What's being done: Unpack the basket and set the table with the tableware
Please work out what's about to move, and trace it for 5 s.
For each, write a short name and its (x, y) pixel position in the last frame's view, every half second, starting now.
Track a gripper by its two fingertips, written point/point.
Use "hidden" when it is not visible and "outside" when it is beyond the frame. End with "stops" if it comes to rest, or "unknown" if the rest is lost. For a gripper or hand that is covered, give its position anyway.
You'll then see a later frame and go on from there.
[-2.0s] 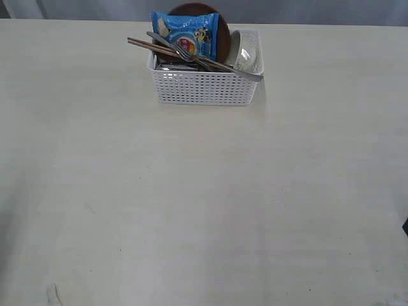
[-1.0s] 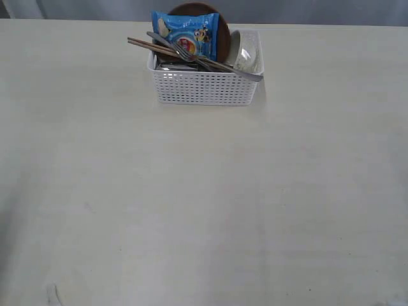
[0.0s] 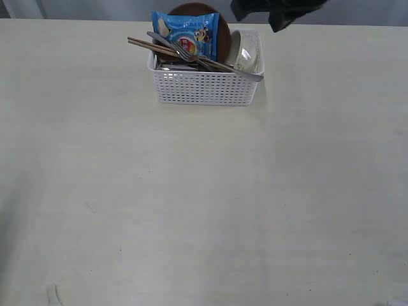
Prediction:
metal fork: (215, 64) (215, 64) (215, 64) (215, 64) (212, 63) (214, 37) (162, 54) (115, 131) (108, 135) (102, 161) (100, 179)
robot's right gripper: (273, 26)/(274, 25) (201, 35)/(204, 34) (201, 35)/(218, 28) (198, 61)/(213, 55) (204, 65)/(206, 64) (200, 27)/(202, 27) (162, 34)/(165, 34) (99, 127)/(102, 128) (98, 122)/(101, 122) (104, 159)/(107, 159) (106, 170)/(109, 170)

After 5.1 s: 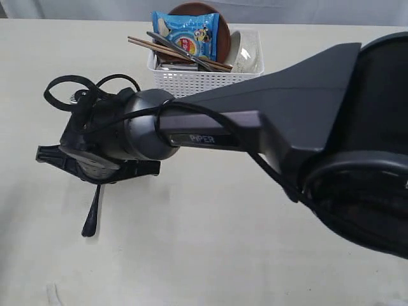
metal table knife: (184, 53) (184, 53) (184, 53) (184, 53) (184, 53) (184, 53) (182, 50) (181, 45) (193, 30) (215, 47) (239, 73)
pair of wooden chopsticks: (180, 54) (180, 54) (180, 54) (180, 54) (180, 54) (180, 54) (180, 51) (179, 45) (192, 28) (208, 17) (224, 9)
robot's right gripper: (102, 172)/(105, 172) (91, 171)/(120, 174) (84, 90)/(119, 83) (188, 12)/outside (177, 43)/(194, 25) (185, 57)/(201, 42) (181, 63)/(197, 49) (186, 60)/(192, 54) (186, 31)/(191, 26) outside outside

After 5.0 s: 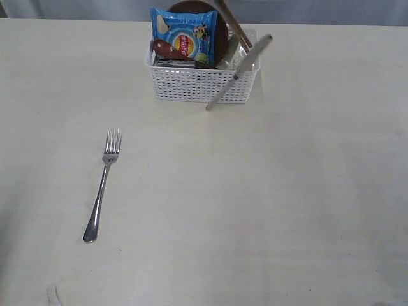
metal table knife: (239, 73) (255, 135) (252, 152) (252, 152) (252, 152) (252, 152) (252, 152) (249, 156) (244, 165) (241, 180) (242, 190)
pair of wooden chopsticks: (224, 9) (259, 17) (311, 55) (329, 120) (325, 135) (325, 140) stops
robot's right gripper: outside (225, 8)/(233, 3) (316, 46)/(325, 45) (320, 129)/(328, 129) (318, 137)/(326, 138) (306, 108)/(330, 111) (247, 107)/(257, 106) (218, 122)/(218, 122) (205, 149)/(205, 149) (207, 193)/(208, 193) (270, 220)/(270, 220)

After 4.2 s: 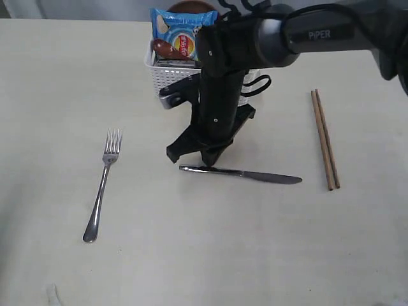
metal table knife: (241, 174) (242, 184) (242, 194) (243, 205) (228, 193) (215, 183) (209, 183) stops
robot's right gripper: (208, 167)/(208, 167) (211, 207)/(211, 207) (288, 201)/(288, 201) (296, 203)/(296, 203) (265, 166)/(265, 166) (224, 141)/(224, 141) (186, 157)/(186, 157) (215, 204)/(215, 204) (240, 189)/(240, 189) (181, 186)/(181, 186) (187, 202)/(187, 202)

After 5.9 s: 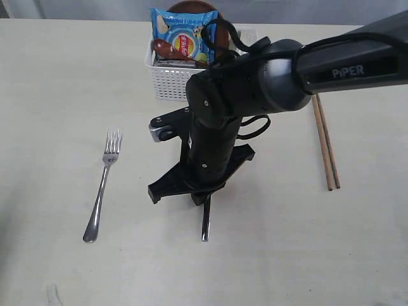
metal table knife: (209, 183) (231, 182) (235, 182) (237, 182) (237, 182) (210, 174) (143, 155) (59, 162) (71, 174) (76, 177) (76, 178)
robot's right gripper: (200, 201)/(200, 201) (228, 196)/(228, 196) (237, 160)/(237, 160) (229, 175)/(245, 168) (230, 184)/(242, 179) (232, 181)/(239, 178) (138, 154)/(147, 153) (53, 158)/(63, 158) (76, 170)/(84, 171) (74, 176)/(82, 177) (73, 175)/(82, 176)

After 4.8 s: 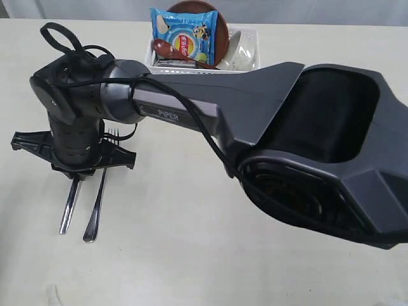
brown wooden spoon: (182, 57) (182, 57) (182, 57) (182, 57) (182, 57) (182, 57) (182, 57) (182, 57) (182, 57) (182, 57) (192, 60)
robot's right gripper: (73, 175)/(82, 176) (73, 175)/(82, 176) (68, 174)/(87, 176) (53, 159)/(75, 159) (93, 35)/(116, 28) (191, 0)/outside (180, 43)/(200, 35) (167, 39)/(185, 30) (155, 53)/(172, 41) (157, 62)/(172, 52) (165, 51)/(168, 48)

